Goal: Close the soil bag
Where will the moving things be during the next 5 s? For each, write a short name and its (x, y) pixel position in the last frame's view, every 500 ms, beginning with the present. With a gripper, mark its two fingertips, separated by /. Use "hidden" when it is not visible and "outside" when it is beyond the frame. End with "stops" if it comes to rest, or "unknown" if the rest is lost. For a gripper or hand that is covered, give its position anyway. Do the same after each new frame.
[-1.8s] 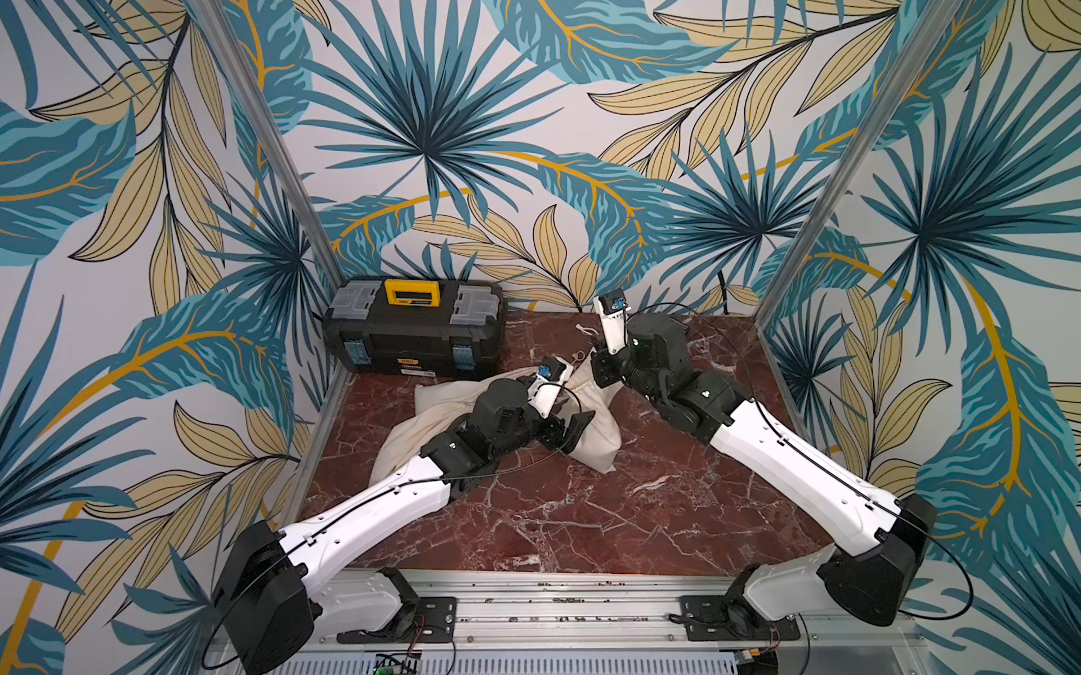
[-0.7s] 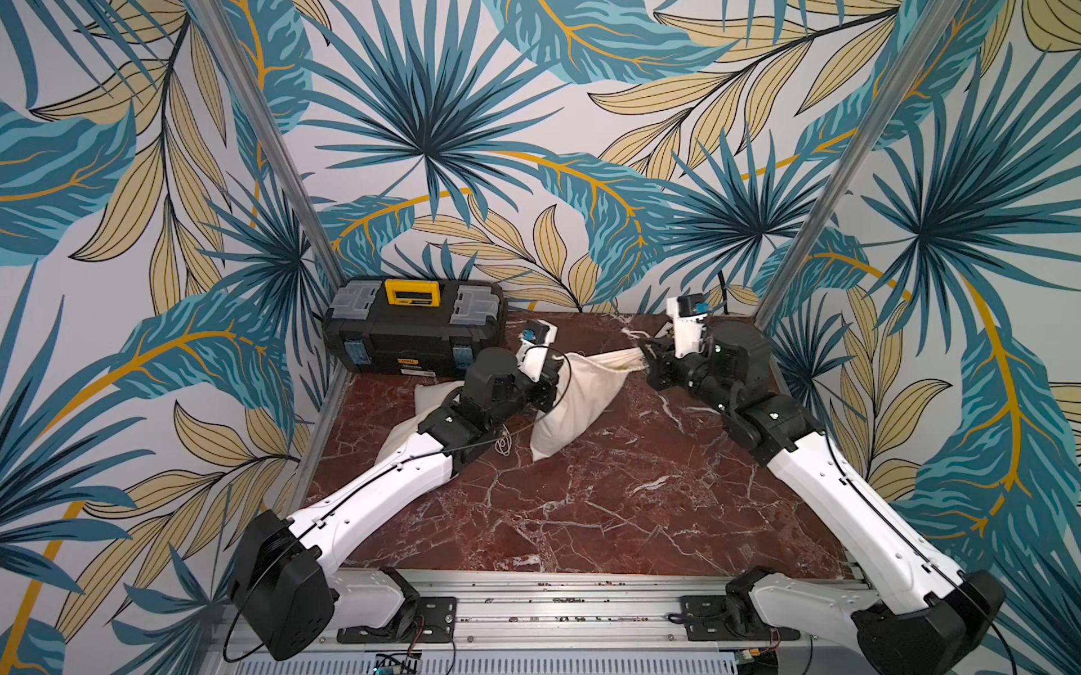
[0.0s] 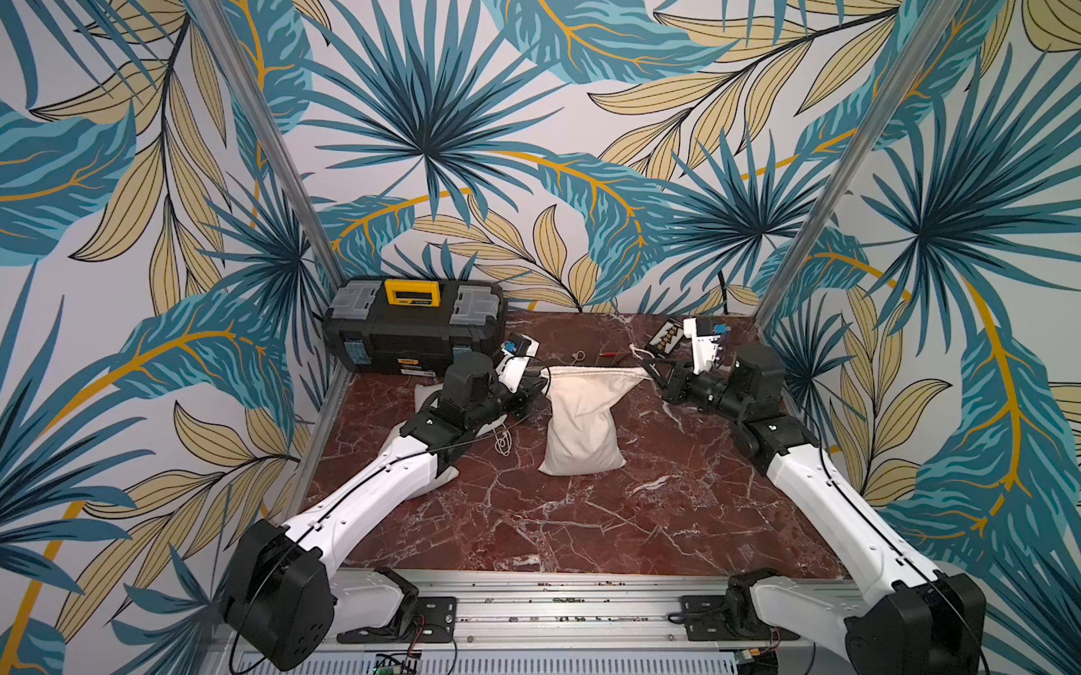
small beige drawstring soil bag: (584, 420) (598, 407) (600, 413) (601, 420) (603, 429) (613, 441) (602, 432) (594, 428) stops
robot's left gripper: (540, 376)/(546, 380) (555, 348)/(582, 375) (610, 360)/(628, 383) (625, 371)/(626, 372) (622, 392)/(622, 393) (645, 457)/(645, 458) (626, 455)/(627, 456) (616, 448)/(617, 449) stops
robot's right gripper: (643, 362)/(644, 362) (622, 342)/(623, 341) (618, 343)/(619, 343) (615, 333)/(628, 328) (619, 360)/(644, 353) (631, 427)/(655, 425) (641, 454)/(667, 457) (634, 465)/(659, 461) (626, 449)/(647, 440) (623, 445)/(639, 438) (621, 442)/(637, 433)

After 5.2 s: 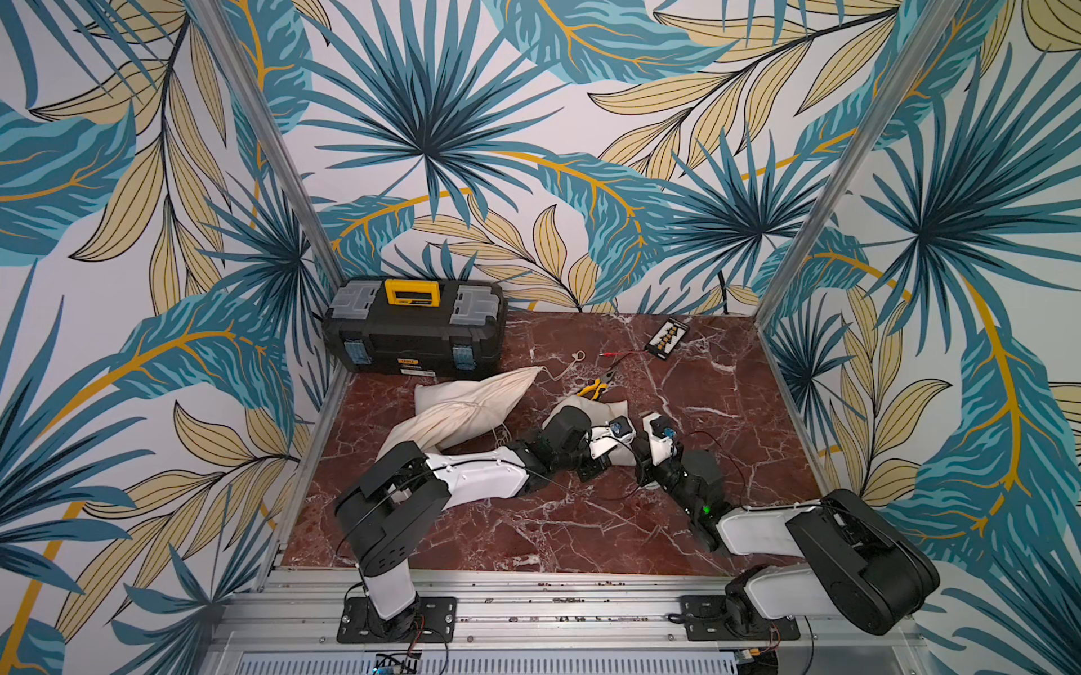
small beige drawstring soil bag: (589, 425) (598, 430) (603, 431) (601, 427) (603, 430) (603, 426) (582, 417) (502, 410) (515, 413) (519, 413) (545, 428)
robot's left gripper: (615, 447)/(615, 448) (605, 407)/(608, 410) (595, 370)/(617, 398) (640, 351)/(658, 379) (641, 368)/(642, 369) (603, 361)/(608, 365) (561, 353)/(569, 357) (508, 348)/(517, 352) (510, 378)/(522, 382) (492, 386)/(510, 392) (579, 393)/(604, 427)
robot's right gripper: (628, 437)/(633, 434) (667, 400)/(668, 400) (657, 347)/(658, 346) (648, 349)/(649, 349) (677, 361)/(678, 361) (715, 374)/(716, 374) (706, 379)/(707, 379) (665, 360)/(667, 359) (705, 365)/(706, 364) (699, 374)/(700, 374) (682, 365)/(683, 364)

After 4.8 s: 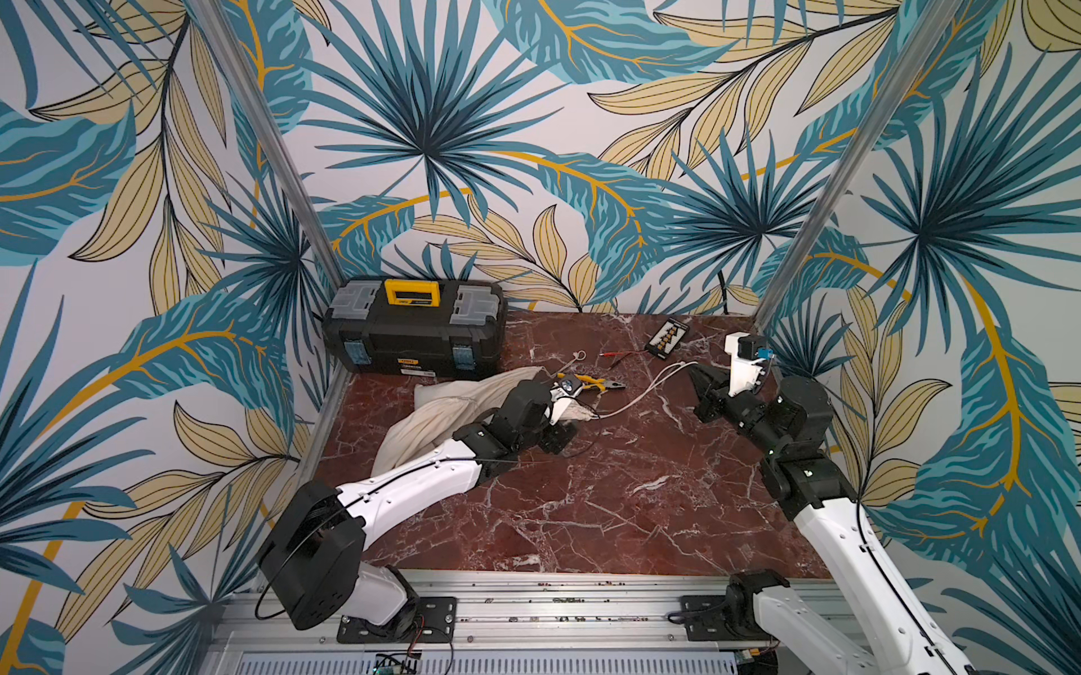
small beige drawstring soil bag: (534, 417) (568, 449) (574, 457) (571, 457) (568, 457) (562, 457) (549, 453) (542, 442) (548, 439) stops
robot's left gripper: (549, 395)/(576, 422) (610, 395)/(629, 433) (603, 409)/(620, 447) (651, 416)/(664, 442) (643, 426)/(645, 428) (615, 429)/(620, 434) (578, 429)/(585, 434) (546, 404)/(550, 406) (568, 423)/(579, 431) (493, 368)/(537, 379) (398, 418)/(443, 415)
robot's right gripper: (686, 365)/(687, 364) (683, 366)/(684, 365) (687, 366)/(688, 365) (691, 365)/(692, 365) (705, 371)/(706, 371) (719, 375)/(720, 375) (746, 374)/(748, 374) (729, 385)/(730, 385) (702, 407)/(717, 412) (722, 402)/(763, 415) (719, 420)/(762, 431)

